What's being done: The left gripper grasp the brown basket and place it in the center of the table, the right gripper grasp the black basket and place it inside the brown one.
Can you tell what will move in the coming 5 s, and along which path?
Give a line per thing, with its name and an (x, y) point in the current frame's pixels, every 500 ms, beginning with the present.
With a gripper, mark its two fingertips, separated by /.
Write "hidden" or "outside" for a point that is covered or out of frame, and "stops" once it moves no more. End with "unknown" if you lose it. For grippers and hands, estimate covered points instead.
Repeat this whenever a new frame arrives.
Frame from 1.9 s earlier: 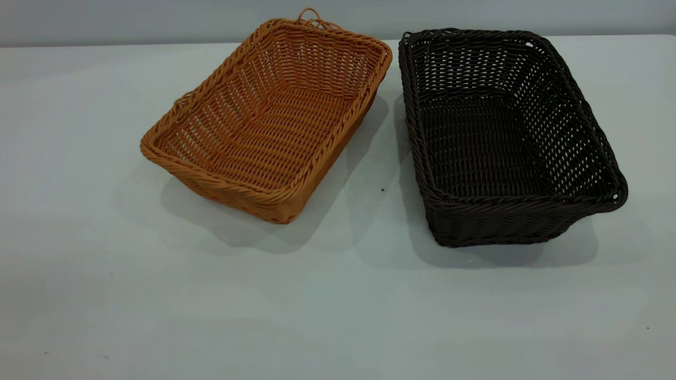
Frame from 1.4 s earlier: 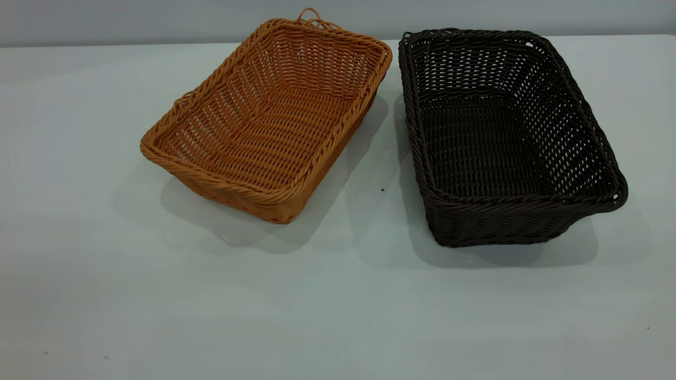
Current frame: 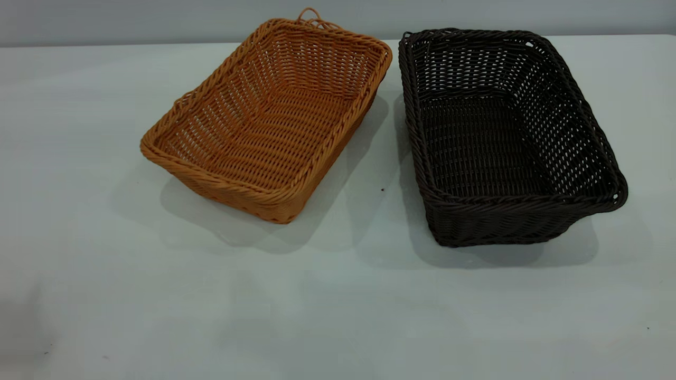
brown wicker basket: (269, 120) (269, 120) (269, 120) (269, 120) (271, 108) (242, 45) (231, 21) (232, 21) (230, 23) (224, 32) (259, 97)
black wicker basket: (505, 138) (505, 138) (505, 138) (505, 138) (505, 138) (505, 138) (504, 137) (503, 136) (495, 131) (479, 116) (613, 10)
left gripper: outside outside (163, 44)/(209, 56) (190, 88)/(230, 99) (209, 84)/(228, 90) outside outside outside outside outside (228, 19)/(235, 27)
right gripper: outside outside outside outside outside (553, 72)/(615, 146) (537, 106)/(595, 174) (514, 154)/(567, 212) (514, 180)/(554, 222) (560, 158)/(570, 171) outside

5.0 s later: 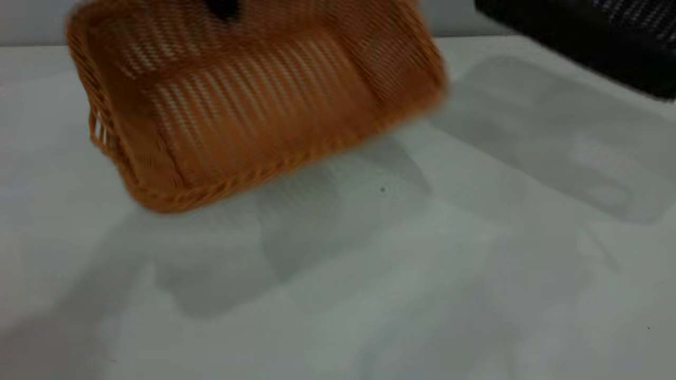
brown wicker basket: (252, 90) (339, 180) (355, 172) stops
black wicker basket: (610, 11) (641, 4) (640, 4) (532, 39) (424, 74) (339, 105) (347, 123) (355, 141) stops
left gripper: (220, 11)/(227, 19) (322, 110)/(331, 122) (352, 107)/(360, 115) outside outside outside outside outside outside outside outside
right gripper: outside outside outside outside outside (474, 84)/(493, 93) (465, 91)/(498, 108) (456, 99)/(503, 124) outside outside outside

